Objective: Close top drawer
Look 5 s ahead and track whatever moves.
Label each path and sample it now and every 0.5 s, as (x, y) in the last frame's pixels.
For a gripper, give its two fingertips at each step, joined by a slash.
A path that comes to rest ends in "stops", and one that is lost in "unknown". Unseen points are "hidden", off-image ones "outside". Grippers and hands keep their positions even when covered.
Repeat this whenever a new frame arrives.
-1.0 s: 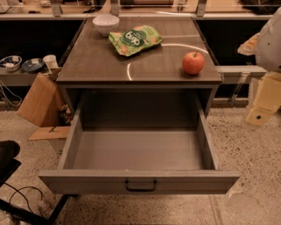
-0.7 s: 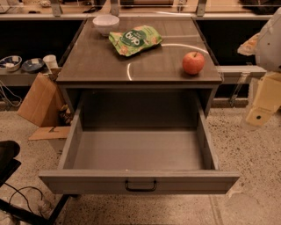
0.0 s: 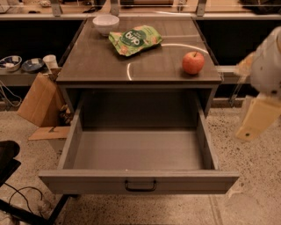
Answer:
grey top drawer: (139, 145) (139, 145) (139, 145) (139, 145) (139, 145) (139, 145) (139, 142) (139, 137) (139, 131) (139, 126) (139, 122)
robot gripper: (235, 72)/(237, 136) (226, 122)/(225, 157) (214, 172)/(215, 185) (211, 189)/(209, 201) (207, 207)/(203, 218) (208, 193)/(205, 202) (206, 182)/(203, 191) (200, 171)/(197, 180) (189, 156)/(187, 165) (184, 147)/(182, 156) (180, 136)/(178, 146)

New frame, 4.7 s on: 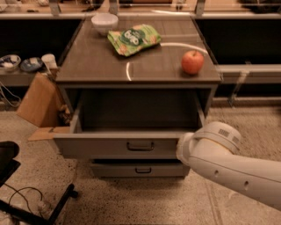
grey top drawer: (139, 125) (140, 121) (140, 118) (140, 117) (140, 114) (140, 113) (140, 113) (140, 111) stops
robot gripper: (181, 142)/(179, 151) (179, 133)/(177, 143) (178, 127)/(176, 137) (177, 123)/(175, 133) (179, 120)/(177, 129) (180, 118)/(178, 127) (179, 117)/(177, 127) (181, 104)/(176, 143) (181, 102)/(175, 146) (184, 107)/(179, 141) (194, 116)/(193, 131)

